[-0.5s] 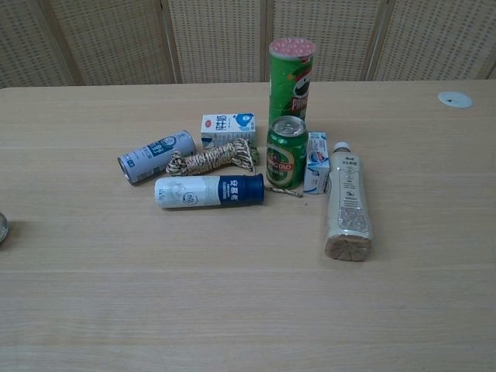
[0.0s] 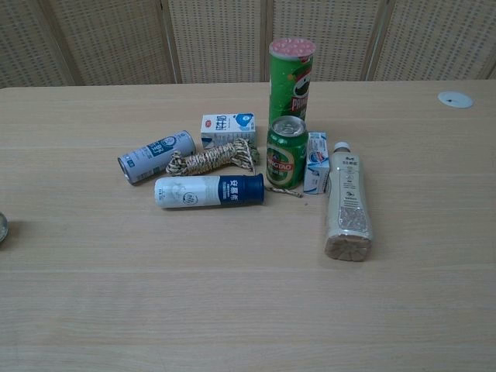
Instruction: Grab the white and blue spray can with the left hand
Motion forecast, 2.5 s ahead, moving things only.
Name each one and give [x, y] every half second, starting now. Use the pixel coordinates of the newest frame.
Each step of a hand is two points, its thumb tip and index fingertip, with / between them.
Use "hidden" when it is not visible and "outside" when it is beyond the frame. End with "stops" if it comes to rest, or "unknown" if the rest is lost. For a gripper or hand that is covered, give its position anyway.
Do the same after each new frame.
white and blue spray can: [209, 191] [209, 191] [209, 191] [209, 191] [201, 197] [188, 206]
five-fingered robot hand: outside [1, 191]/[81, 101] [150, 226]/[213, 153] [184, 226]/[232, 160] [188, 227]/[222, 179] [181, 224]/[208, 191]

